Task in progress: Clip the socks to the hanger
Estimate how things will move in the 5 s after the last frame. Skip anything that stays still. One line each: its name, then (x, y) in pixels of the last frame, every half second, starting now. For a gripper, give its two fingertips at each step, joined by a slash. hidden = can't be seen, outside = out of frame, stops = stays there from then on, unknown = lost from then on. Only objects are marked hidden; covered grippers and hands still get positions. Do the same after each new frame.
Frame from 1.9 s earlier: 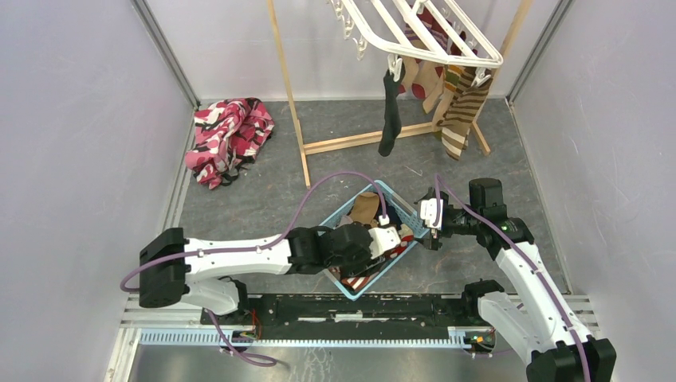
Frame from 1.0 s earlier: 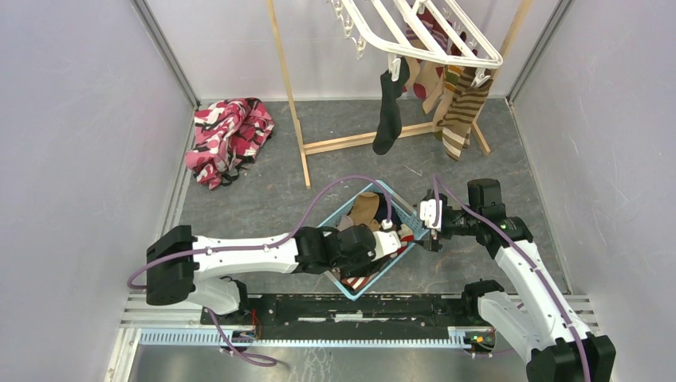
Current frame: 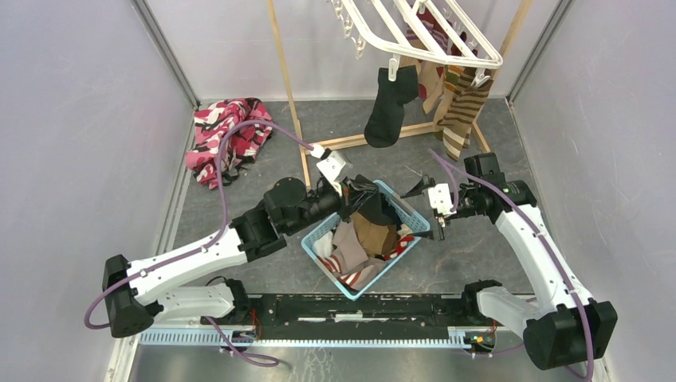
black sock: (378, 209) (381, 213) (382, 213) (392, 230) (395, 235) (393, 235) (387, 233) (375, 225) (375, 232) stops
robot's left gripper: (376, 188)/(376, 188) (384, 185)/(384, 185) (381, 183)/(381, 183) (344, 199)/(361, 214) (358, 234)/(363, 263) (379, 227)/(382, 247) (386, 234)/(386, 234) (367, 225)/(367, 225) (374, 236)/(374, 236) (369, 223)/(369, 223) (371, 222)/(371, 222)
robot's right gripper: (407, 234)/(401, 198) (397, 239)/(393, 211) (391, 226)/(391, 226) (390, 235)/(390, 235) (392, 235)/(392, 235) (392, 236)/(392, 236) (392, 237)/(391, 235) (404, 242)/(395, 212) (390, 231)/(383, 205) (393, 237)/(385, 210) (384, 225)/(381, 213)

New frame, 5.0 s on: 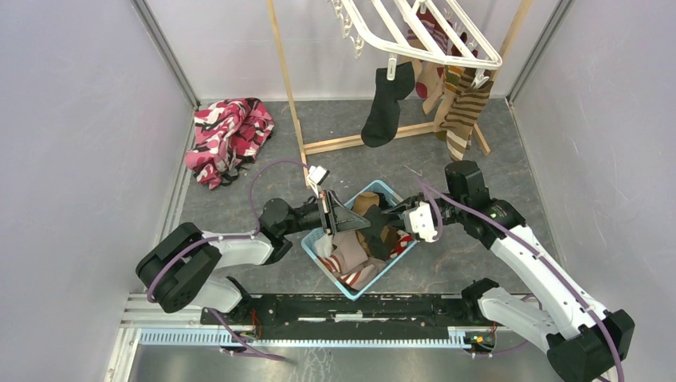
black sock: (377, 231) (376, 236) (380, 243) (380, 244) (379, 244) (376, 245) (368, 246) (362, 231) (363, 220) (368, 218) (373, 218)
robot's left gripper: (371, 222)/(371, 222) (361, 224)/(363, 227) (341, 213)/(348, 236) (367, 206)/(369, 235) (379, 219)/(376, 241) (385, 243)/(384, 246) (364, 234)/(364, 234) (361, 219)/(361, 219) (365, 205)/(365, 205) (362, 193)/(370, 209) (350, 108)/(363, 134)
robot's right gripper: (383, 223)/(381, 214) (385, 225)/(385, 225) (387, 236)/(387, 236) (387, 235)/(387, 235) (387, 244)/(387, 244) (386, 245)/(386, 245) (399, 222)/(395, 187) (386, 234)/(382, 200) (381, 230)/(377, 205) (379, 208)/(379, 208) (390, 208)/(390, 208)

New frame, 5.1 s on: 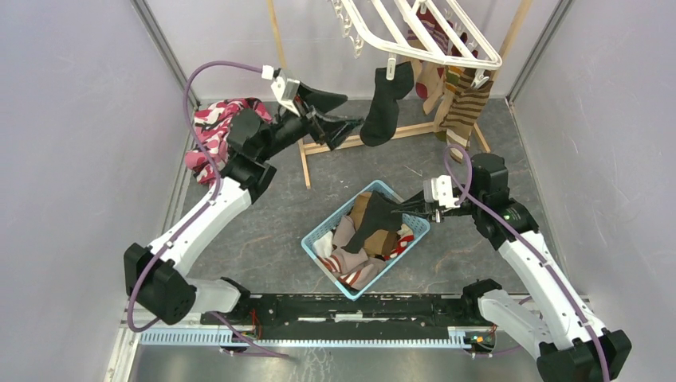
robot's left gripper: (347, 97)/(363, 117) (339, 61)/(354, 79) (353, 49)/(359, 65) (360, 41)/(363, 54) (363, 39)/(361, 53) (368, 41)/(363, 55) (369, 38)/(361, 53) (368, 37)/(358, 53) (367, 37)/(356, 52) (375, 41)/(366, 54) (378, 41)/(368, 54)

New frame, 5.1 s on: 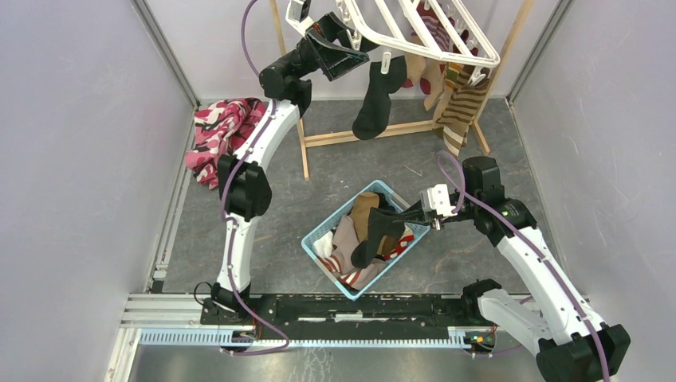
robot's left gripper: (378, 41)/(368, 55) (376, 37)/(366, 51) (366, 32)/(354, 46) (368, 30)/(358, 41) (368, 36)/(364, 45) (366, 26)/(359, 39) (366, 37)/(365, 41) (385, 57)/(386, 60) (433, 82)/(436, 86) (431, 81)/(442, 91) (420, 82)/(436, 97)

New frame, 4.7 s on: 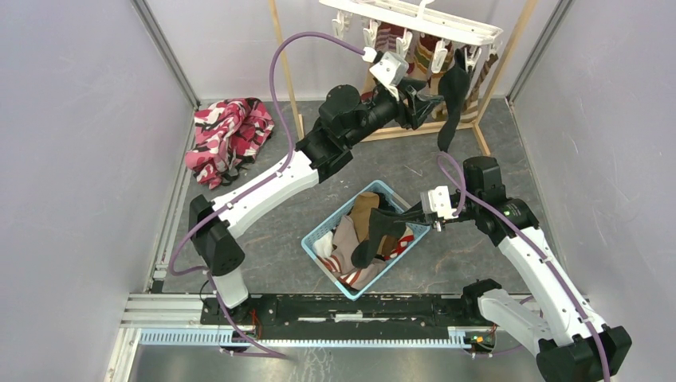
robot's left gripper: (427, 83)/(442, 97) (403, 69)/(418, 84) (375, 63)/(388, 77) (352, 80)/(365, 94) (324, 68)/(342, 76) (319, 33)/(338, 36) (325, 32)/(344, 35) (326, 18)/(346, 21) (336, 17)/(355, 21) (340, 16)/(353, 18) (346, 19)/(351, 20)

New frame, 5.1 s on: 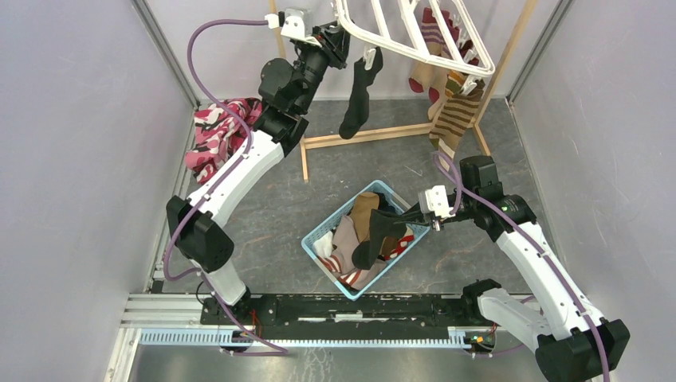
black sock: (378, 234) (378, 234) (378, 234) (378, 234) (378, 232) (378, 224) (378, 224) (378, 225) (374, 224) (361, 223) (353, 223)
robot's left gripper: (347, 20)/(352, 21) (349, 17)/(353, 17) (348, 16)/(351, 16) (340, 27)/(357, 24) (313, 105)/(331, 112) (350, 202)/(357, 226) (364, 203)/(371, 225) (377, 199)/(379, 206) (378, 205)/(378, 205) (356, 202)/(356, 202) (342, 204)/(342, 204)
robot's right gripper: (393, 220)/(393, 220) (393, 220)/(393, 220) (393, 219)/(393, 219) (393, 218)/(393, 218) (392, 217)/(392, 217) (389, 203)/(389, 203) (390, 204)/(390, 204) (390, 204)/(390, 204) (390, 202)/(390, 200) (391, 165)/(394, 135) (345, 117)/(357, 90)

